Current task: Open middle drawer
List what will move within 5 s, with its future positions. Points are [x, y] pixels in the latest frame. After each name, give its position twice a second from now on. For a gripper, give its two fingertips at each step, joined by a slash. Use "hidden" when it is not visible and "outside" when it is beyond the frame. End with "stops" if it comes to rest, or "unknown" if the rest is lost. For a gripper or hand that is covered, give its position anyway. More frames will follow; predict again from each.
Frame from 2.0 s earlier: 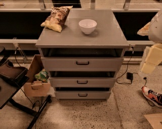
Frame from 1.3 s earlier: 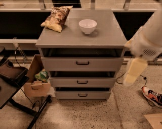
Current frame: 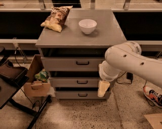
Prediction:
robot gripper: [100, 96]/[99, 66] [101, 100]/[99, 70] [104, 101]/[102, 73] [108, 100]/[106, 74] [107, 98]/[105, 75] [103, 96]/[102, 74] [102, 94]/[101, 74] [101, 91]/[101, 79] [102, 90]/[101, 84] [102, 91]/[101, 83] [103, 96]/[101, 75]

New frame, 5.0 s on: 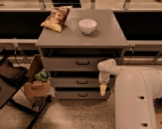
gray drawer with black handle: [83, 79] [83, 79] [83, 80] [83, 83] [83, 85] [83, 85] [82, 86] [82, 87] [82, 89] stops
robot gripper: [103, 96]/[101, 75] [102, 94]/[101, 76] [101, 90]/[101, 82] [102, 88]/[101, 85] [102, 92]/[102, 89] [103, 92]/[102, 90] [103, 94]/[102, 91] [103, 96]/[103, 94] [104, 99]/[104, 96] stops

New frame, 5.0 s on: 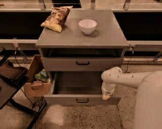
gray drawer with black handle: [82, 89] [82, 89] [82, 89] [82, 89] [82, 89] [82, 92] [82, 95] stops
robot gripper: [105, 99]/[104, 96] [105, 106]/[104, 89] [105, 109]/[104, 84] [104, 115]/[102, 89] [103, 113]/[102, 94] [104, 111]/[103, 104] [105, 112]/[104, 108] [106, 120]/[104, 94] [105, 118]/[103, 92] [102, 102]/[101, 94] [102, 100]/[102, 97]

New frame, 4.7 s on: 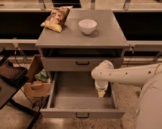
gray drawer with black handle: [83, 96] [83, 96] [83, 96] [83, 96] [83, 97] [83, 99] [83, 102] stops
robot gripper: [101, 97]/[100, 95] [103, 101]/[102, 99] [105, 105]/[104, 103] [105, 109]/[104, 107] [105, 111]/[104, 109] [106, 117]/[106, 115] [108, 123]/[107, 120] [109, 125]/[108, 122] [112, 115]/[111, 112] [116, 99]/[116, 96] [123, 86]/[122, 84]

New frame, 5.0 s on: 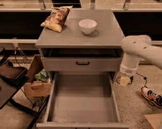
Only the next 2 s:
robot gripper: [123, 86]/[122, 84] [136, 85]/[135, 83] [142, 85]/[140, 82] [142, 88]/[141, 78] [141, 99]/[142, 68]

